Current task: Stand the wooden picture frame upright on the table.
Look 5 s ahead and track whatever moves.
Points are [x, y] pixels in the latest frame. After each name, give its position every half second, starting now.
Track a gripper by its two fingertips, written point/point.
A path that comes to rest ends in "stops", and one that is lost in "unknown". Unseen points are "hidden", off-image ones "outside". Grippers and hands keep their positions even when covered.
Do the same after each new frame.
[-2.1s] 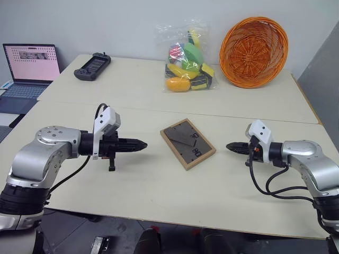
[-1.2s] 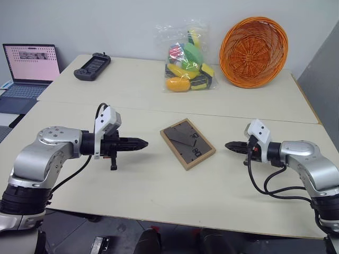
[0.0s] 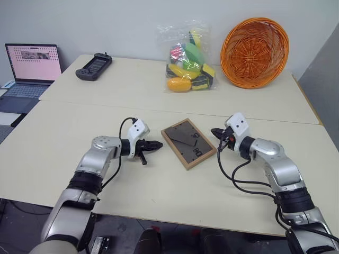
left gripper: [163, 144]/[163, 146] [165, 140]/[165, 142] [167, 140]/[167, 141] [172, 136]/[172, 138] [177, 135]/[177, 136] [163, 135]/[163, 136] [154, 136]/[154, 138] [154, 139]/[153, 140] [153, 141]/[153, 142] [155, 146]/[154, 147] [158, 146]/[157, 147]
right gripper: [211, 131]/[211, 129] [214, 141]/[215, 140] [210, 146]/[211, 144] [208, 152]/[209, 151] [210, 153]/[210, 151] [216, 148]/[216, 147] [221, 148]/[221, 146] [223, 150]/[224, 148] [224, 148]/[225, 146] stops

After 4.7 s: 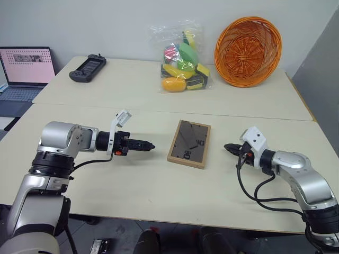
wooden picture frame: [190, 144] [190, 144] [190, 144] [190, 144] [190, 144] [194, 145] [192, 145] [190, 144] [188, 143] [185, 142] [180, 140]
left gripper: [155, 147]/[154, 148] [160, 145]/[159, 146] [172, 146]/[168, 148] [176, 144]/[171, 147] [178, 144]/[171, 150] [181, 151]/[175, 157] [180, 151]/[174, 157] [180, 150]/[173, 156] [181, 149]/[174, 156] [182, 149]/[176, 155] [183, 150]/[179, 154]
right gripper: [224, 147]/[224, 145] [223, 147]/[224, 145] [218, 146]/[218, 144] [217, 140]/[218, 138] [204, 138]/[205, 137] [208, 137]/[209, 135] [209, 144]/[210, 142] [204, 142]/[205, 140] [211, 143]/[213, 141] [209, 142]/[210, 141] [198, 138]/[199, 136]

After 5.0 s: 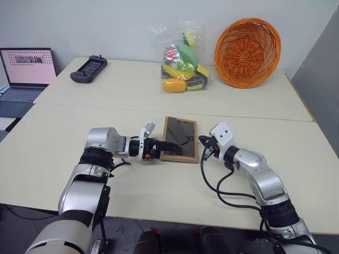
wooden picture frame: [180, 140] [181, 139] [182, 138] [179, 126] [185, 106] [187, 105] [187, 105] [187, 103] [184, 99] [181, 103] [182, 113]
left gripper: [183, 150]/[179, 154] [181, 150]/[178, 153] [179, 150]/[176, 152] [173, 140]/[171, 142] [174, 126]/[172, 128] [174, 125]/[172, 127] [174, 125]/[172, 127] [174, 124]/[172, 126] [174, 119]/[172, 121] [171, 120]/[169, 123] [173, 128]/[170, 131]
right gripper: [198, 138]/[199, 136] [201, 139]/[202, 138] [203, 141]/[204, 139] [217, 141]/[218, 139] [220, 109]/[227, 101] [206, 108]/[217, 97] [192, 109]/[206, 95] [182, 111]/[198, 94] [186, 114]/[201, 97] [207, 106]/[211, 108] [221, 95]/[215, 115]

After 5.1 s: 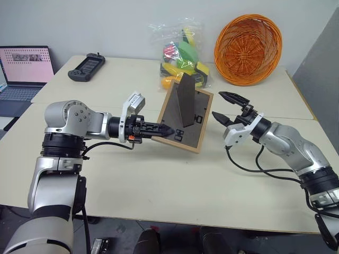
wooden picture frame: [183, 115] [188, 115] [189, 114] [189, 119] [189, 124] [187, 127] [184, 129] [183, 130] [191, 129] [191, 111] [188, 108]
left gripper: [174, 131]/[171, 133] [180, 132]/[176, 134] [181, 131]/[178, 133] [182, 132]/[178, 134] [182, 134]/[179, 136] [183, 136]/[179, 139] [187, 137]/[181, 140] [187, 137]/[177, 142] [164, 138]/[157, 139] [156, 128]/[149, 111] [159, 131]/[150, 114]
right gripper: [218, 93]/[212, 112] [207, 92]/[206, 114] [205, 94]/[206, 110] [205, 101]/[205, 114] [205, 108]/[204, 118] [202, 112]/[201, 121] [199, 115]/[199, 123] [198, 115]/[198, 124] [206, 117]/[204, 126] [200, 108]/[197, 116] [193, 123]/[194, 122]

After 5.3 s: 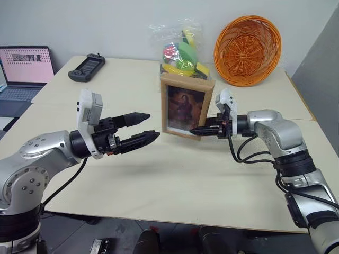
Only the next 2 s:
wooden picture frame: [186, 107] [169, 121] [168, 126] [167, 124] [168, 123]
left gripper: [160, 133]/[150, 115] [155, 144]/[146, 128] [145, 151]/[135, 134] [142, 147]/[131, 128] [141, 144]/[130, 126]
right gripper: [189, 131]/[192, 125] [174, 144]/[178, 138] [172, 145]/[176, 139] [171, 147]/[175, 138] [173, 149]/[176, 138]

